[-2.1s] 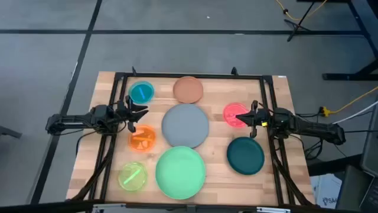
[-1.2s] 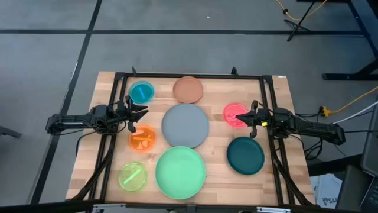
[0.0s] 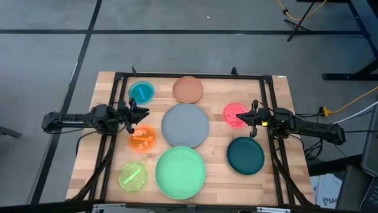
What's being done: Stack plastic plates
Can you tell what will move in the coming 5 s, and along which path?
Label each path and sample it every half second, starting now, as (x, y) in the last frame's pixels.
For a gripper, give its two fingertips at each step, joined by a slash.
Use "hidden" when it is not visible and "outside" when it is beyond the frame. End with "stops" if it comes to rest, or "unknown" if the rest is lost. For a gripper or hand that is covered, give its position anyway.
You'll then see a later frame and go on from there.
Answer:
large mint green plate: (180, 173) (180, 173) (180, 173) (180, 173) (180, 173) (180, 173) (178, 177) (176, 180) (183, 164) (191, 136) (189, 129)
robot's left gripper: (150, 111)/(149, 114) (157, 120)/(157, 123) (164, 118)/(164, 121) (170, 128)/(170, 134) (165, 147)/(166, 153) (164, 151)/(167, 157) (166, 154)/(166, 156) (167, 157)/(167, 157) (181, 138)/(181, 138) (184, 113)/(184, 113) (179, 108)/(179, 109)
robot's right gripper: (236, 115)/(236, 115) (237, 111)/(237, 111) (237, 114)/(237, 114) (237, 122)/(237, 122) (237, 123)/(237, 123) (237, 123)/(237, 123) (237, 122)/(237, 122) (236, 121)/(236, 121) (236, 119)/(236, 119) (236, 119)/(236, 119) (236, 116)/(236, 116)

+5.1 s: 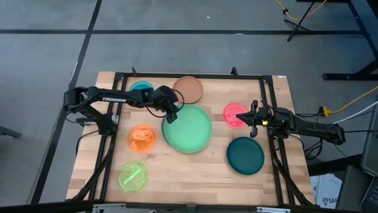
robot's left gripper: (178, 110)/(178, 110) (176, 107)/(176, 108) (174, 106)/(176, 110) (184, 111)/(185, 116) (181, 124)/(180, 129) (176, 126)/(175, 131) stops
robot's right gripper: (236, 116)/(236, 116) (236, 115)/(236, 115) (236, 114)/(236, 113) (234, 117)/(235, 110) (227, 117)/(228, 110) (225, 122)/(227, 116) (224, 136)/(224, 130) (225, 136)/(225, 130) (231, 141)/(232, 135) (238, 147)/(238, 140) (242, 143)/(243, 136)

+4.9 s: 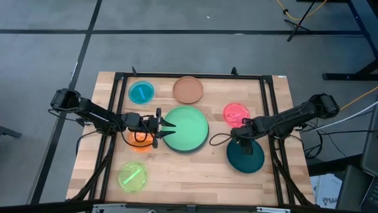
dark teal plate: (245, 154) (242, 152) (241, 154) (238, 152) (237, 151) (236, 152) (223, 146) (206, 138) (189, 130) (185, 129) (185, 130)
robot's right gripper: (242, 143)/(242, 136) (241, 143)/(241, 136) (238, 142)/(239, 136) (240, 139)/(241, 133) (242, 138)/(243, 131) (239, 139)/(240, 136) (236, 134)/(237, 134) (215, 124)/(215, 124) (196, 115)/(196, 114) (193, 114)/(193, 114) (193, 114)/(194, 111)

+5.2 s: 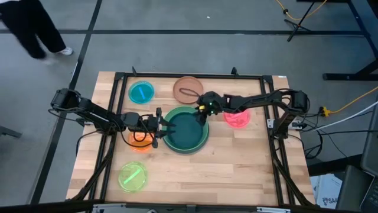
terracotta plate: (188, 90) (188, 90) (188, 90) (188, 90) (188, 90) (190, 94) (193, 88) (188, 109) (187, 122) (186, 129) (185, 130)
robot's right gripper: (193, 113)/(195, 108) (204, 86)/(208, 82) (201, 84)/(205, 82) (199, 88)/(203, 86) (200, 88)/(203, 87) (201, 86)/(201, 86) (203, 78)/(203, 78) (195, 95)/(195, 94) (192, 111)/(192, 111) (189, 113)/(189, 111) (199, 114)/(201, 109)

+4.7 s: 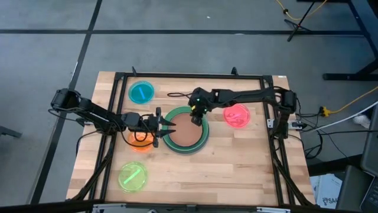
small translucent pink plate: (236, 115) (236, 115) (236, 115) (237, 115) (237, 113) (236, 112) (230, 111) (219, 110) (208, 113) (196, 120) (189, 125)
robot's right gripper: (191, 115)/(192, 111) (210, 119)/(211, 114) (228, 126)/(230, 121) (231, 129)/(232, 123) (232, 126)/(234, 121) (232, 125)/(232, 124) (227, 121)/(228, 121) (220, 118)/(220, 118) (211, 118)/(211, 118) (201, 131)/(201, 131) (195, 136)/(195, 136)

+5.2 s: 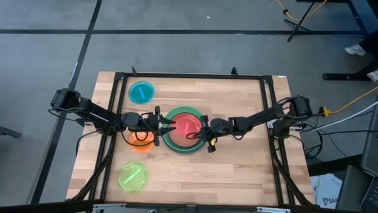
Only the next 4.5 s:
robot's left gripper: (176, 123)/(176, 128) (176, 123)/(176, 127) (176, 123)/(176, 128) (172, 103)/(175, 108) (168, 102)/(170, 108) (166, 100)/(168, 105) (158, 97)/(161, 102) (152, 95)/(156, 99) (147, 95)/(151, 100) (149, 96)/(153, 101)
robot's right gripper: (193, 137)/(193, 136) (193, 138)/(192, 134) (203, 136)/(202, 130) (210, 126)/(210, 122) (210, 125)/(210, 121) (210, 113)/(211, 109) (210, 111)/(212, 107) stops

